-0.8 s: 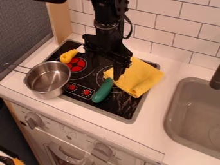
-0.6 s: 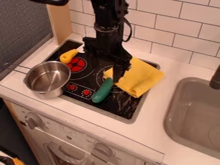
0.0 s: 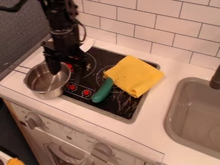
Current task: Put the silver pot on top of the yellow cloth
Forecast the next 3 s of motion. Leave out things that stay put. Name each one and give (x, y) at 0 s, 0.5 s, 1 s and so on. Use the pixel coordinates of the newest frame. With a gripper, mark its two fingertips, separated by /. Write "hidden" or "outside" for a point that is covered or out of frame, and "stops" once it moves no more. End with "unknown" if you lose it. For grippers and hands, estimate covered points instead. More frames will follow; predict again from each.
silver pot: (47, 79) (47, 79) (47, 80) (41, 78) (94, 65) (131, 60) (136, 66)
black robot gripper: (54, 74)/(78, 80) (55, 84)/(78, 91) (58, 88)/(71, 95) (57, 83)/(64, 89) (109, 71)/(114, 77) (144, 69)/(148, 75) (148, 75)/(152, 82)

